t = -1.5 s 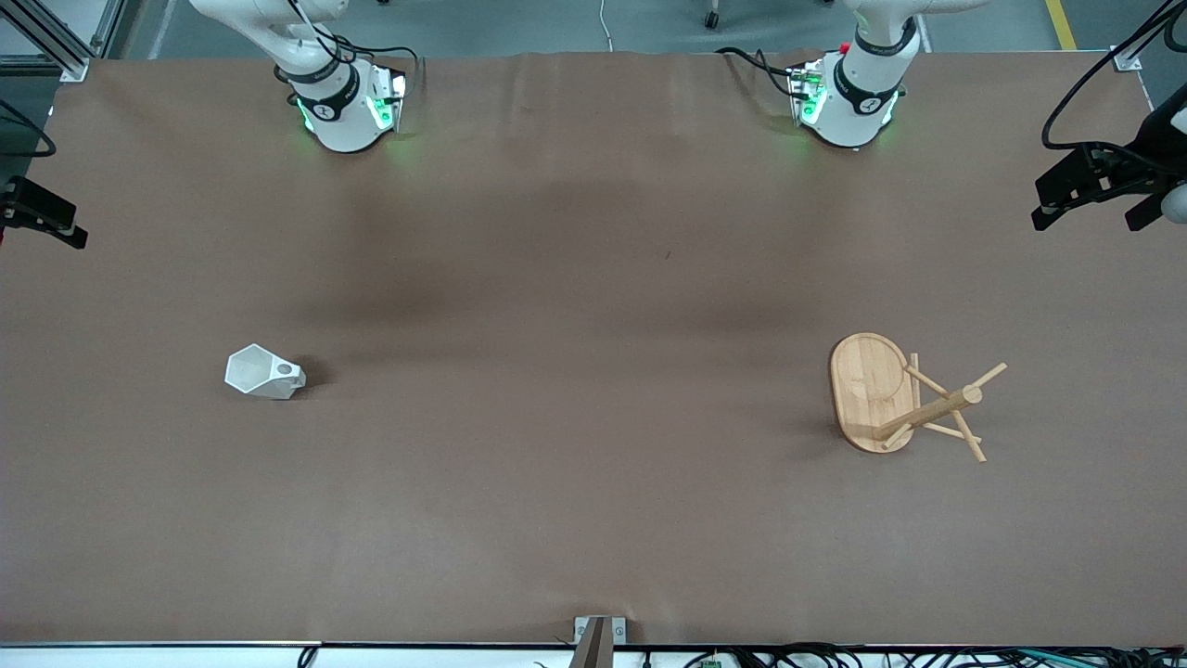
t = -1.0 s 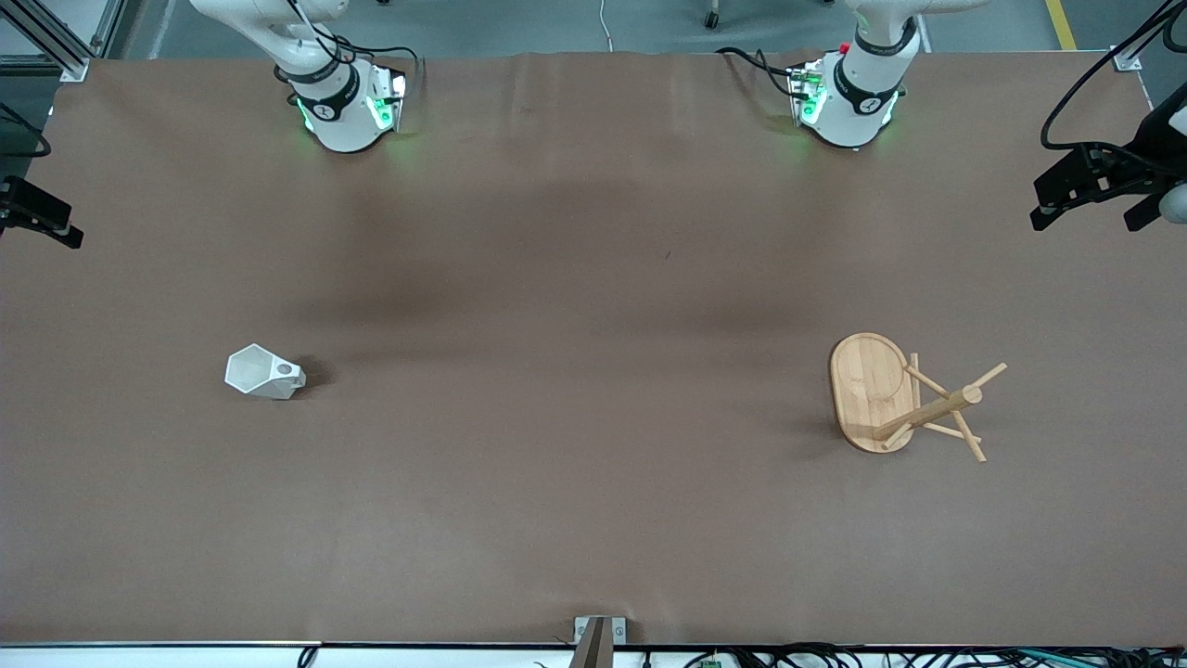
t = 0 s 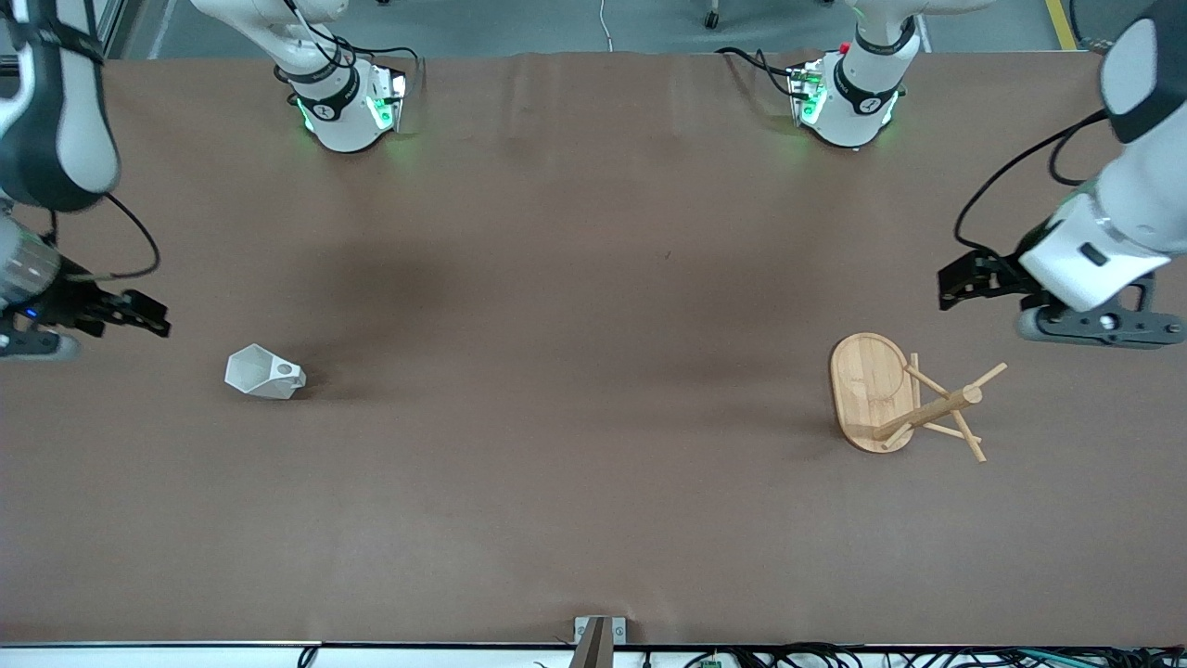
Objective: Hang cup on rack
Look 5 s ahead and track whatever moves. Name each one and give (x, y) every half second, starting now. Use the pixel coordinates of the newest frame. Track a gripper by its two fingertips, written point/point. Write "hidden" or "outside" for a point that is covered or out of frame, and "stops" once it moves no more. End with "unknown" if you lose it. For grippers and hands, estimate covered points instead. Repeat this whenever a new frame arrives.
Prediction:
white faceted cup: (263, 371) (263, 371) (263, 371) (264, 371) (262, 372) (277, 369) (355, 346) (432, 323) (484, 267) (532, 216) (550, 199)
robot's left gripper: (944, 304)/(1019, 310) (881, 315)/(954, 328) (826, 330)/(896, 347) (789, 311)/(853, 344) (762, 292)/(816, 338) (715, 257)/(749, 314) (662, 190)/(686, 251) (635, 144)/(665, 203) (612, 147)/(643, 204) (592, 156)/(620, 215) (570, 147)/(593, 208)
robot's right gripper: (104, 331)/(164, 331) (159, 365)/(213, 364) (190, 370)/(240, 368) (216, 365)/(253, 363) (232, 369)/(236, 368) (218, 367)/(222, 367) (270, 351)/(274, 351) (408, 323)/(410, 321) (481, 280)/(482, 278) (507, 227)/(508, 225) (529, 210)/(530, 208)

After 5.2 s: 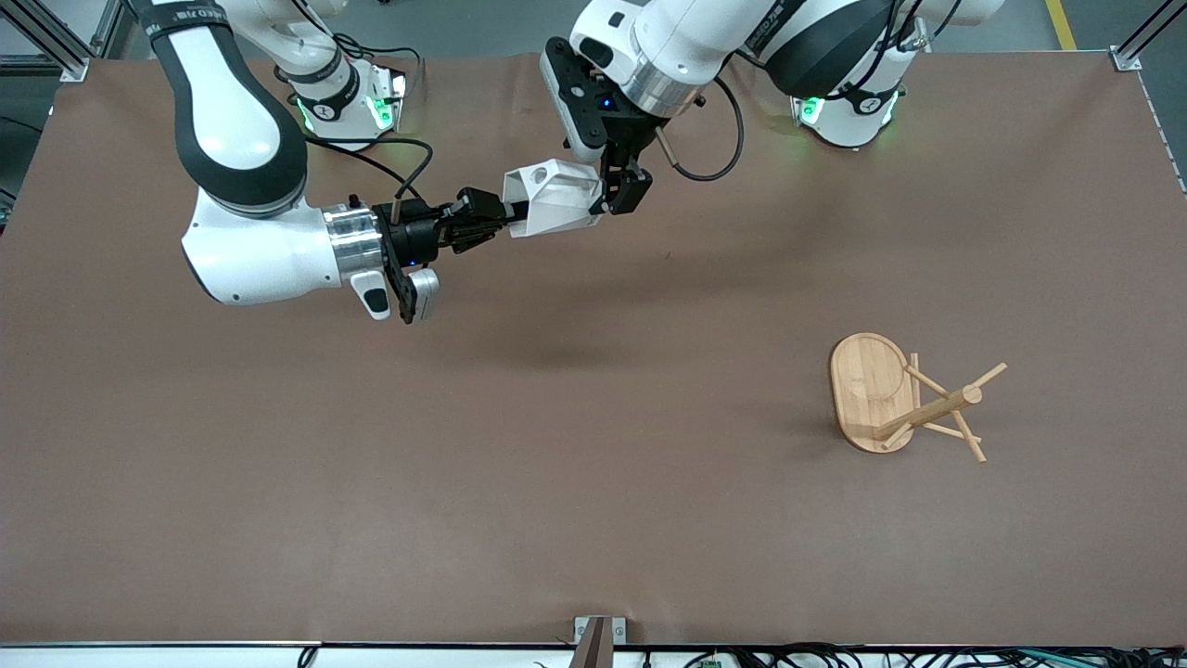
white faceted cup: (553, 199) (553, 199) (553, 199) (575, 221) (598, 245) (641, 271) (705, 300) (770, 328) (799, 345) (820, 360) (840, 374)
robot's left gripper: (569, 149)/(593, 209) (567, 164)/(589, 222) (568, 181)/(585, 225) (568, 181)/(585, 225) (590, 201)/(615, 243) (634, 233)/(674, 262) (691, 271)/(738, 280) (750, 300)/(795, 301) (784, 310)/(829, 317) (807, 334)/(850, 344) (824, 339)/(867, 350)
robot's right gripper: (530, 210)/(531, 208) (532, 209)/(533, 207) (531, 209)/(532, 207) (519, 219)/(527, 199) (381, 265)/(398, 236) (191, 273)/(236, 252) (30, 264)/(108, 257) outside/(65, 242) outside/(71, 235) outside/(75, 239) (3, 233)/(81, 239)

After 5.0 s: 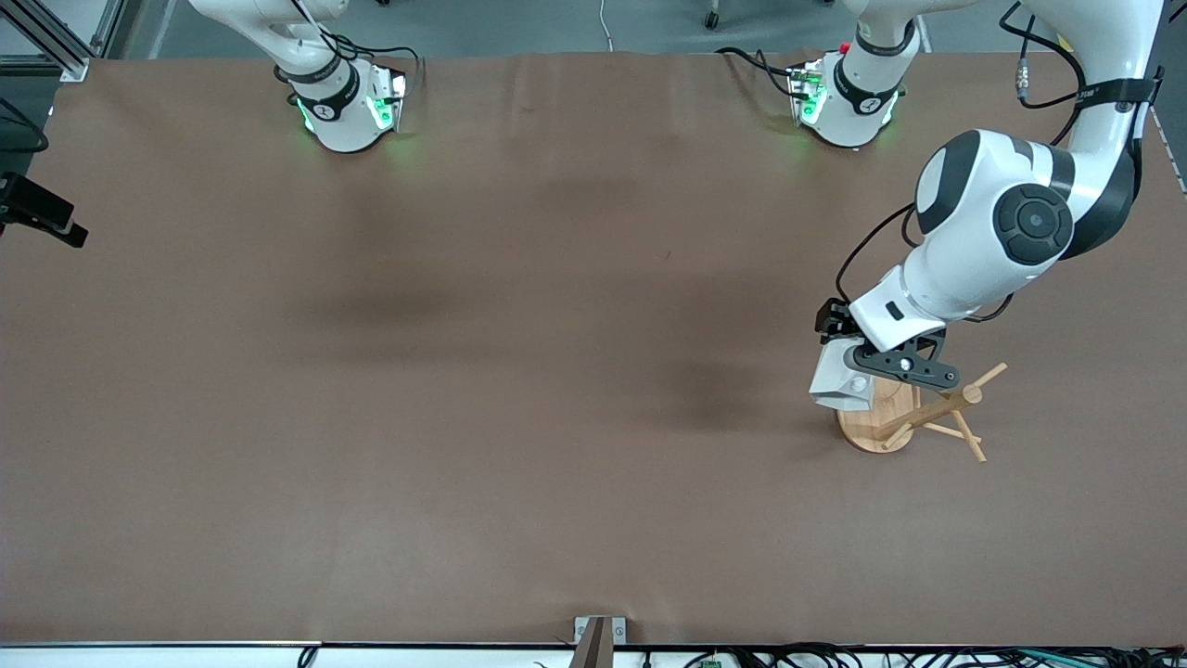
white faceted cup: (842, 375) (856, 375) (864, 375) (871, 375) (880, 375) (883, 375) (887, 377) (894, 381) (902, 389) (908, 404) (909, 404)
robot's left gripper: (825, 339)/(868, 350) (838, 340)/(880, 351) (847, 340)/(889, 351) (858, 341)/(899, 352) (864, 340)/(906, 353) (866, 340)/(908, 352) (875, 341)/(916, 354) (880, 345)/(921, 359) (881, 355)/(923, 369) (901, 358)/(960, 377) (946, 328)/(1016, 347)

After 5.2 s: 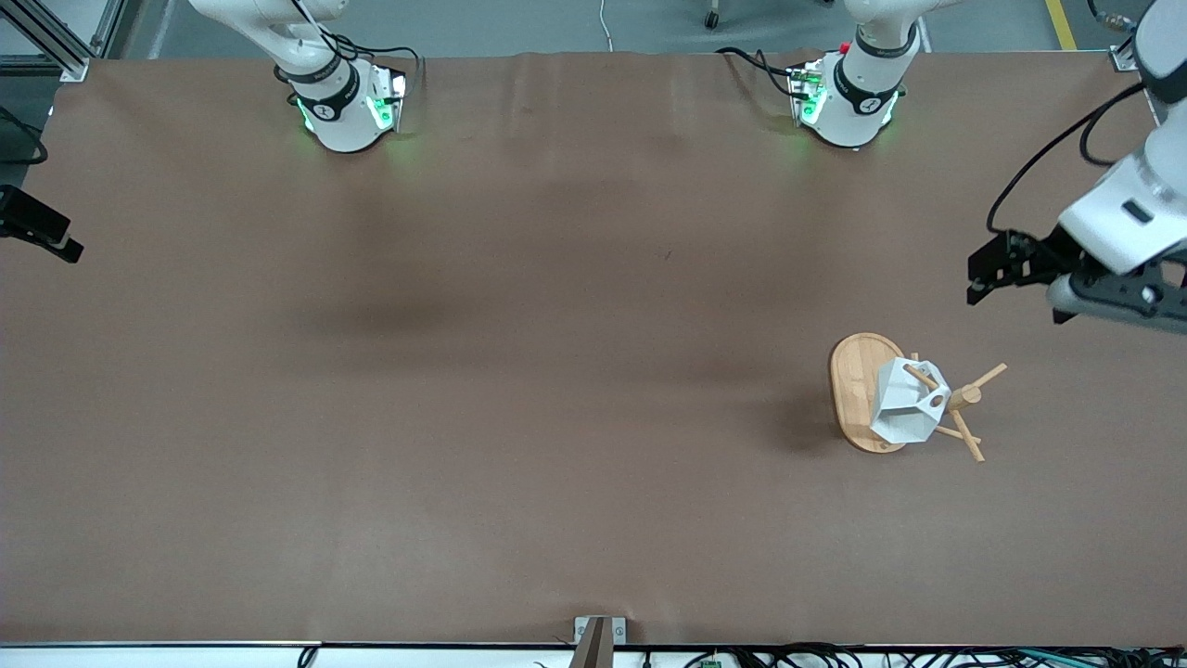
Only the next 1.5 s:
robot's left gripper: (970, 302)/(1049, 319) (1005, 268)/(1091, 288) (993, 246)/(1074, 255) (1004, 227)/(1088, 233)

